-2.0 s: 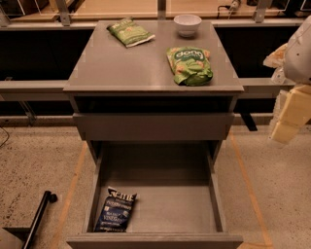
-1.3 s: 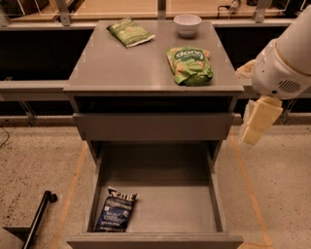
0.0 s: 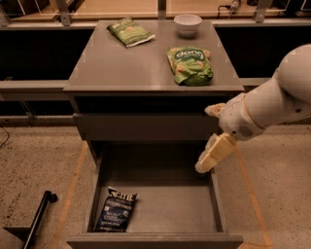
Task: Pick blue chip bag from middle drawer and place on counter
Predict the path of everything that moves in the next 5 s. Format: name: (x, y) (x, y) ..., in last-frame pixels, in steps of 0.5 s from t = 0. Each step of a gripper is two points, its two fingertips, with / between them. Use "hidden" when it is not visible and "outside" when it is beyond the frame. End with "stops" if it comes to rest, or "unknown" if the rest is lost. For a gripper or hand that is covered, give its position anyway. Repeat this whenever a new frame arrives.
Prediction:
robot gripper: (199, 170)/(206, 110) (187, 175)/(194, 119) (175, 180)/(183, 127) (162, 186)/(169, 137) (152, 192)/(158, 148) (141, 197)/(151, 156) (134, 200)/(145, 162) (128, 204)/(139, 168) (122, 209)/(135, 174) (117, 215)/(131, 181) (113, 219)/(127, 189)

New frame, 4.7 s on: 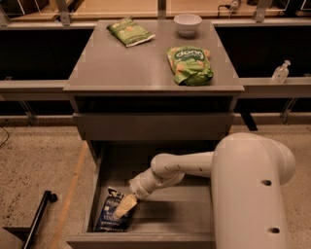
blue chip bag: (116, 212) (115, 212) (112, 213) (108, 209) (101, 194) (98, 174) (108, 148) (116, 122) (118, 116) (122, 98) (127, 74)
robot gripper: (116, 216)/(129, 183) (113, 217)/(125, 191) (111, 213)/(118, 199) (107, 203)/(112, 194) (102, 186)/(106, 179) (102, 166)/(107, 159) (113, 139)/(118, 132) (122, 111)/(128, 104) (124, 104)/(130, 97) (127, 87)/(134, 79) (131, 62)/(138, 53)

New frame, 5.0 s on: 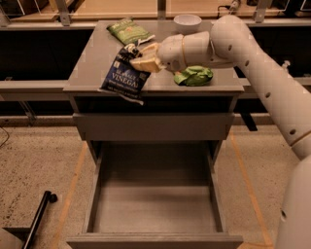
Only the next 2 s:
blue chip bag: (127, 74) (130, 61) (133, 48) (133, 48) (131, 50)
robot gripper: (131, 62)/(138, 53) (134, 50)/(141, 42) (138, 38)/(145, 30) (138, 40)/(146, 31) (136, 47)/(145, 31)

